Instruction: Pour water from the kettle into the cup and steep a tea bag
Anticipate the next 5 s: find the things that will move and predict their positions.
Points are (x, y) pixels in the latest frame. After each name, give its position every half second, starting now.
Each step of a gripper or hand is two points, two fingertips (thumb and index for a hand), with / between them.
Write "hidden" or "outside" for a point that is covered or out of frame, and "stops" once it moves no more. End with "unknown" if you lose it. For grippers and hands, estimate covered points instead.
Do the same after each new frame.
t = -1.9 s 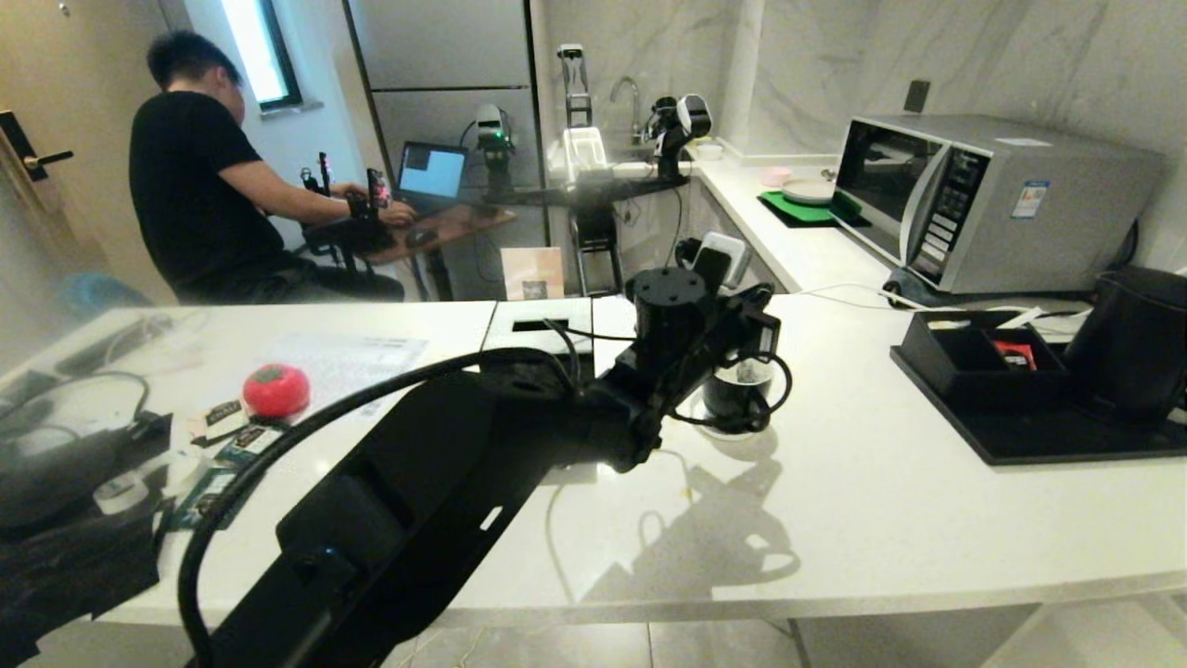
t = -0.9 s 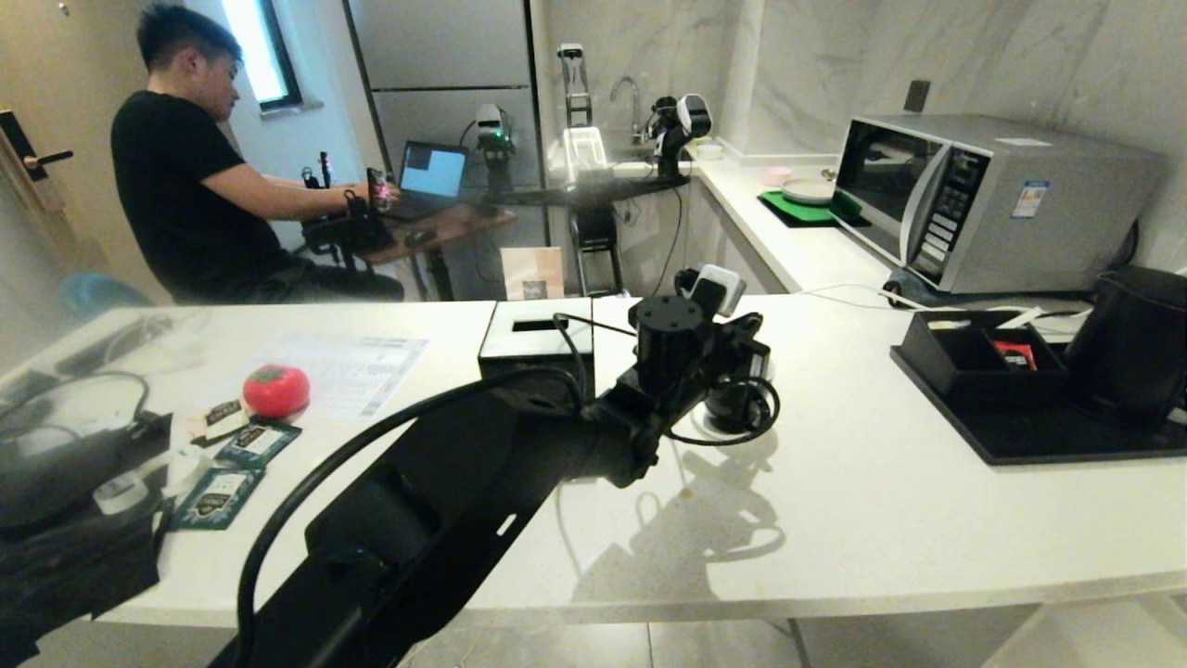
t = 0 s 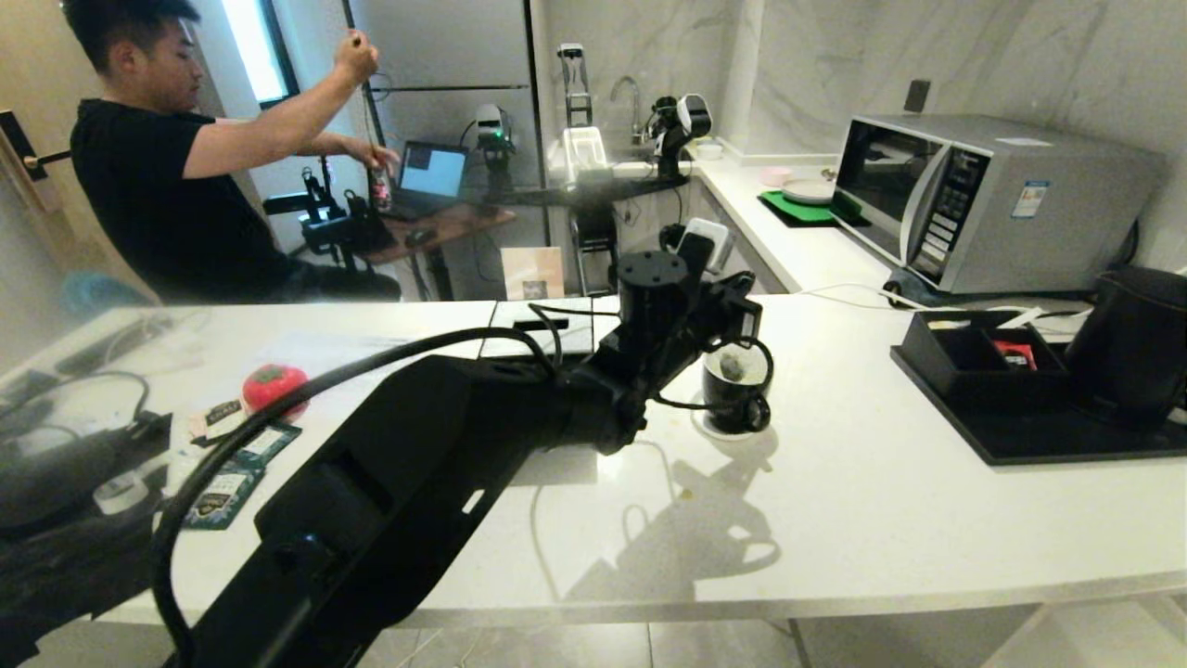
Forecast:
human hand on the left: (378, 163)/(399, 160) (390, 151)/(405, 154) (349, 98)/(365, 95) (288, 134)/(307, 135) (228, 169)/(249, 176) outside (243, 100)/(254, 87) (267, 120)/(278, 109) (294, 144)/(305, 134) (321, 167)/(332, 160) (322, 169)/(333, 161)
human hand on the right: (362, 41)/(377, 54) (430, 216)/(442, 225) (403, 167)/(415, 171) (222, 256)/(221, 266) (41, 345)/(26, 362) (242, 214)/(252, 226) (368, 181)/(379, 187) (384, 179)/(396, 185) stops
robot's left gripper: (748, 276)/(750, 277) (747, 271)/(749, 271) (752, 290)/(754, 291) (754, 305)/(756, 306) (756, 317)/(757, 317) (757, 301)/(759, 302) (759, 269)/(761, 270) (760, 253)/(762, 253) (765, 270)/(767, 271) (769, 295)/(771, 296) (768, 314)/(770, 315)

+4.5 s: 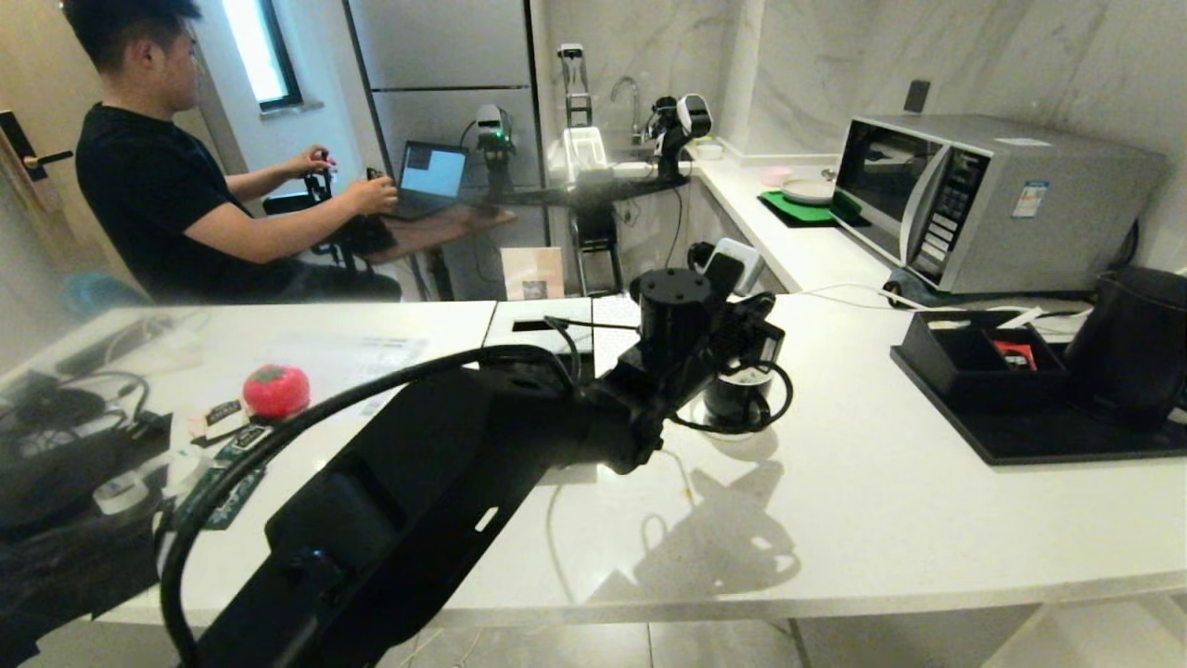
pyramid tea bag: hidden hidden hidden (749, 367) (748, 350) (751, 323) (749, 302) (685, 263) (660, 271) (588, 265) (550, 282)
human hand on the right: (384, 182)/(397, 187) (384, 180)/(397, 187) (384, 179)/(397, 186) (385, 178)/(398, 186) (384, 181)/(397, 186) (385, 180)/(398, 184) (350, 159)/(361, 162) outside outside outside outside
robot's left gripper: (769, 297)/(771, 297) (768, 315)/(770, 316) (764, 316)/(766, 317) (767, 281)/(769, 282) (765, 247)/(767, 248) (763, 192)/(765, 193) (762, 163)/(764, 163) (708, 140)/(711, 140) (651, 133)/(653, 134) (587, 146)/(590, 147) (554, 169)/(556, 169)

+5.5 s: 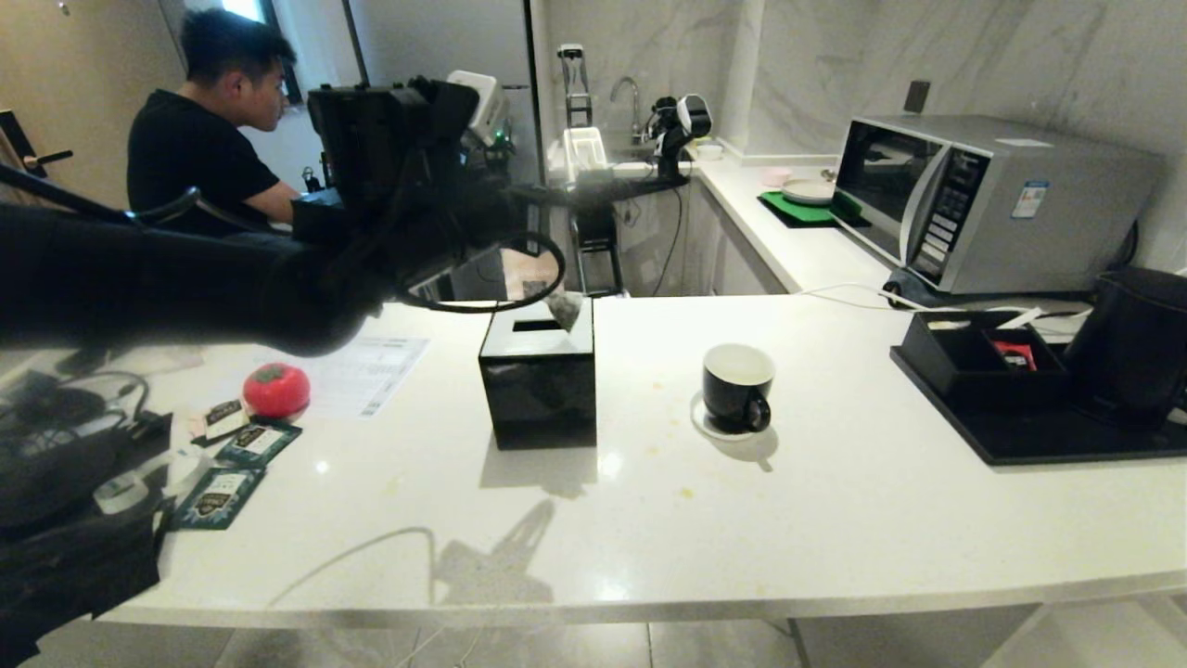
pyramid tea bag: (564, 310) (566, 320) (532, 302) (551, 320) (553, 321) (553, 321) (547, 321) (537, 320) (534, 323) (534, 328) hidden
robot's left gripper: (545, 193)/(547, 193) (532, 207)/(534, 207) (528, 210)/(530, 210) (531, 218)/(533, 218) (528, 222)/(530, 222) (519, 218)/(521, 218) (519, 219)/(521, 219) (513, 217)/(515, 217) (511, 218)/(513, 218) (514, 222)/(516, 222) (521, 233)/(522, 233)

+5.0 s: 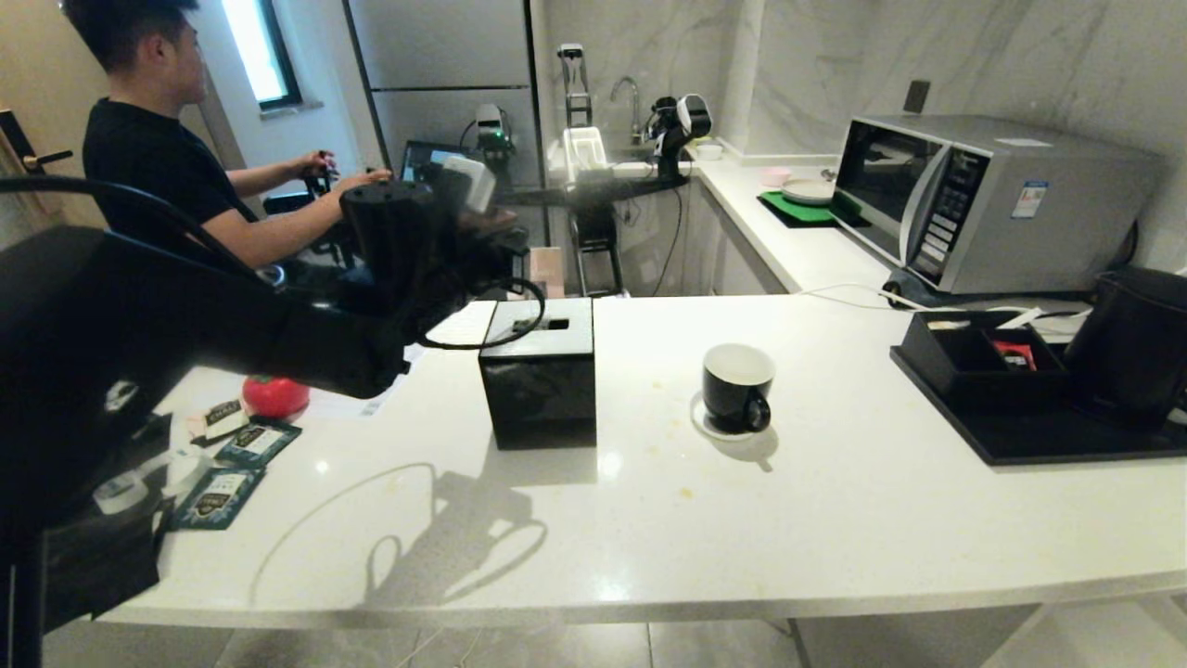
human hand on the left: (321, 169)/(334, 163) (305, 149)/(318, 145) (284, 100)/(297, 93) (298, 116)/(311, 110) (312, 145)/(325, 138) (320, 163)/(333, 156) (324, 171)/(337, 166) (328, 176)/(341, 170) (302, 186)/(315, 182) (297, 189)/(308, 187) (297, 191)/(308, 189)
human hand on the right: (378, 176)/(391, 176) (370, 165)/(383, 171) (332, 104)/(347, 111) (347, 115)/(362, 122) (370, 154)/(383, 160) (381, 175)/(392, 181) (382, 179)/(393, 185) (384, 189)/(397, 194) (356, 218)/(369, 222) (321, 224)/(336, 228) outside
robot's left gripper: (521, 233)/(522, 233) (526, 265)/(528, 265) (535, 260)/(536, 261) (544, 262)/(546, 263) (548, 280)/(550, 280) (551, 285)/(553, 285) (543, 283)/(559, 288) (522, 269)/(575, 285) (513, 255)/(580, 275) (500, 254)/(575, 277) (498, 260)/(561, 281)

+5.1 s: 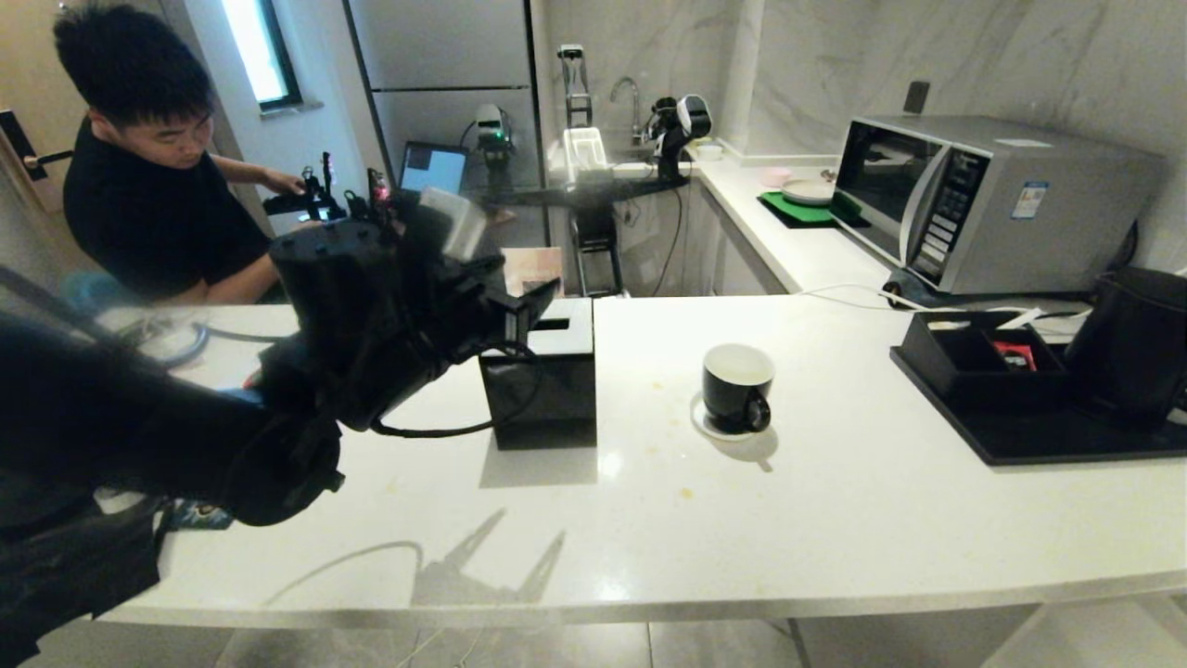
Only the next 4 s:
human hand on the left: (297, 191)/(308, 189) (297, 191)/(308, 189) (297, 191)/(308, 189) outside outside outside (337, 280)/(352, 277) (356, 292)/(370, 286) (345, 302)/(360, 302)
human hand on the right: outside (325, 226)/(343, 234) (310, 236)/(317, 248) (288, 292)/(288, 305) (286, 303)/(289, 315) stops
robot's left gripper: (501, 264)/(558, 282) (527, 273)/(530, 274) (462, 351)/(465, 352) (313, 438)/(316, 439) (173, 553)/(176, 554) outside outside outside outside

